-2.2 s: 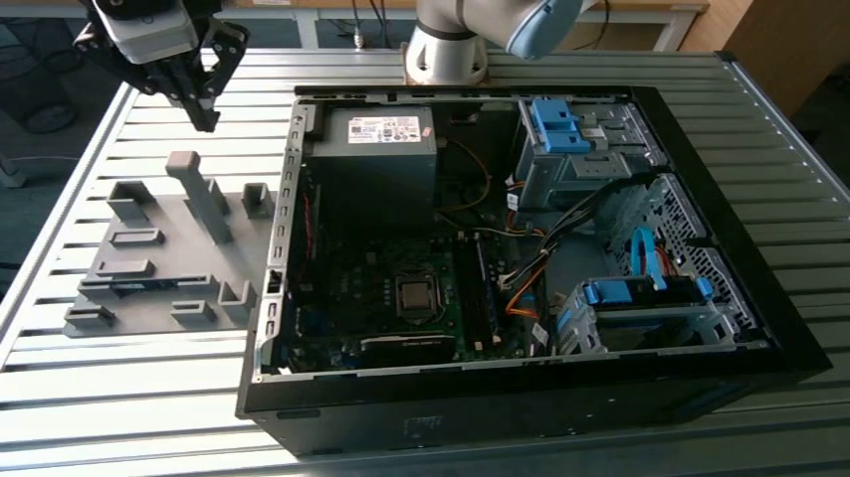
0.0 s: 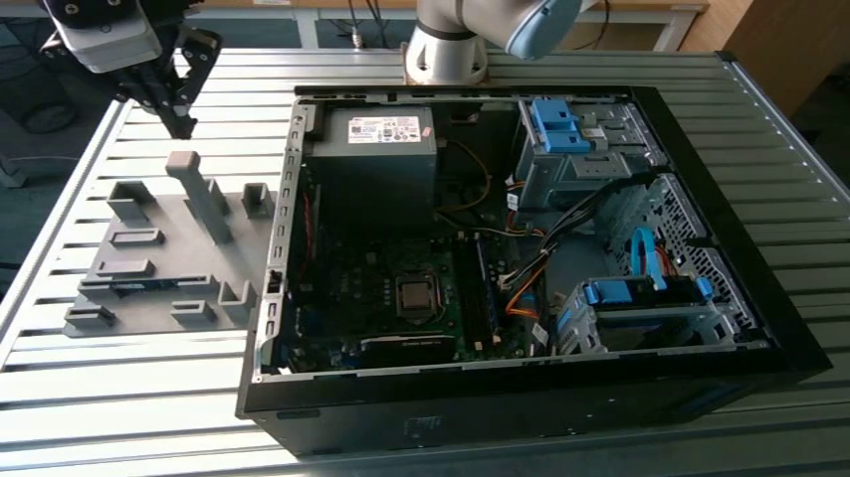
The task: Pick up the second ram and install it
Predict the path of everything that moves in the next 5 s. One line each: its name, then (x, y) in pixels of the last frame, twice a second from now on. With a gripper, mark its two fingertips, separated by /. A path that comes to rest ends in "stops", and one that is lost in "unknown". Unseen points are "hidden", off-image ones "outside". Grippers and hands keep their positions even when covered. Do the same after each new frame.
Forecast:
gripper: (190, 136)/(189, 136) (183, 136)/(183, 136) (178, 136)/(178, 136) (177, 136)/(177, 136) (177, 136)/(176, 136) (171, 136)/(170, 136) (167, 136)/(166, 136) (164, 136)/(163, 136) (162, 136)/(161, 136) (158, 136)/(157, 136) (149, 137)/(149, 136)

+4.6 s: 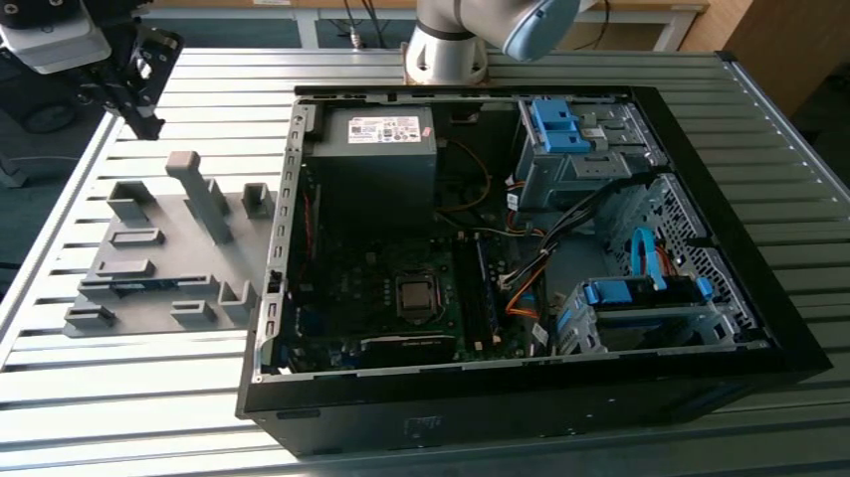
gripper: (157, 136)/(156, 136) (148, 137)/(147, 137) (140, 138)/(139, 138) (135, 142)/(134, 142) (134, 142)/(133, 142) (132, 143)/(132, 143) (126, 146)/(125, 146) (116, 148)/(115, 147) (107, 148)/(107, 148) stops

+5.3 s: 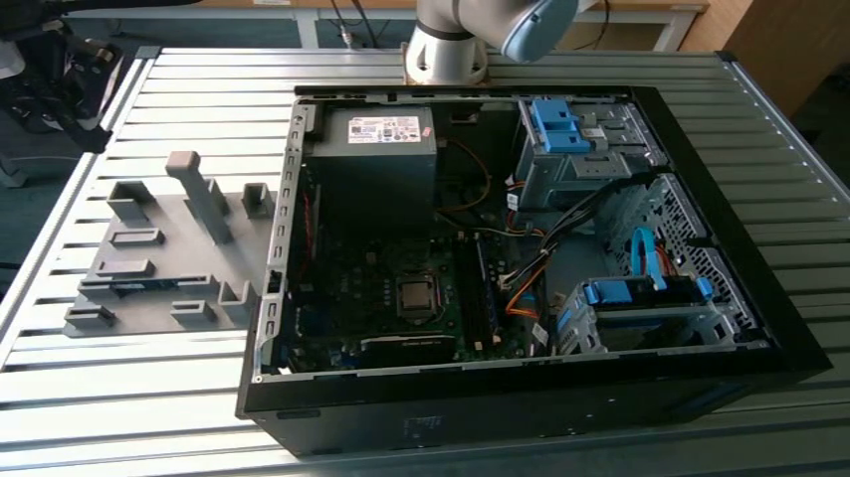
gripper: (104, 148)/(103, 148) (101, 152)/(100, 152) (92, 158)/(91, 158) (83, 161)/(82, 161) (73, 163)/(72, 163) (67, 163)/(66, 163) stops

